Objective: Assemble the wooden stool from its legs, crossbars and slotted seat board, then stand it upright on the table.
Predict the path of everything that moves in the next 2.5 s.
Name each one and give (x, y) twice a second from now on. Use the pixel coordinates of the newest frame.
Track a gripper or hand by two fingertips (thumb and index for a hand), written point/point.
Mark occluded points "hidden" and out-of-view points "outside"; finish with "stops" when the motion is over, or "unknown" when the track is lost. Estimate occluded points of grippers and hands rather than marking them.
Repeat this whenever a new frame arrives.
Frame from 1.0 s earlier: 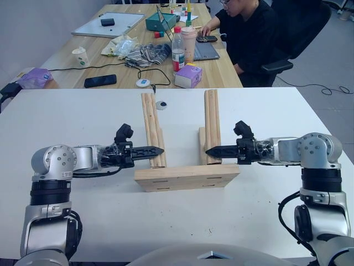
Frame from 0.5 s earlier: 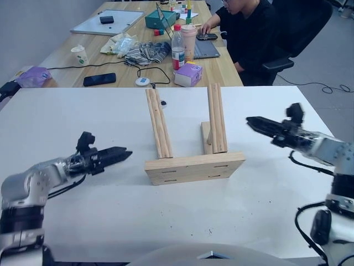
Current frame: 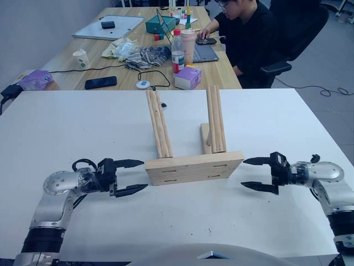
wooden stool: (191, 144) (191, 144) (190, 119) (186, 85) (176, 90) (176, 90)
left gripper: (145, 162)/(148, 185) (155, 163)/(160, 178) (147, 123)/(154, 128) (148, 74)/(150, 60) (126, 74)/(123, 54) (93, 88)/(72, 95)
right gripper: (243, 161)/(241, 183) (233, 161)/(224, 176) (235, 128)/(228, 136) (224, 77)/(221, 65) (229, 80)/(232, 60) (251, 80)/(268, 87)
human hand on the left: (207, 37)/(202, 40) (208, 36)/(203, 39) (209, 29)/(204, 32) (210, 29)/(204, 32) (207, 31)/(202, 33) (198, 30)/(191, 26)

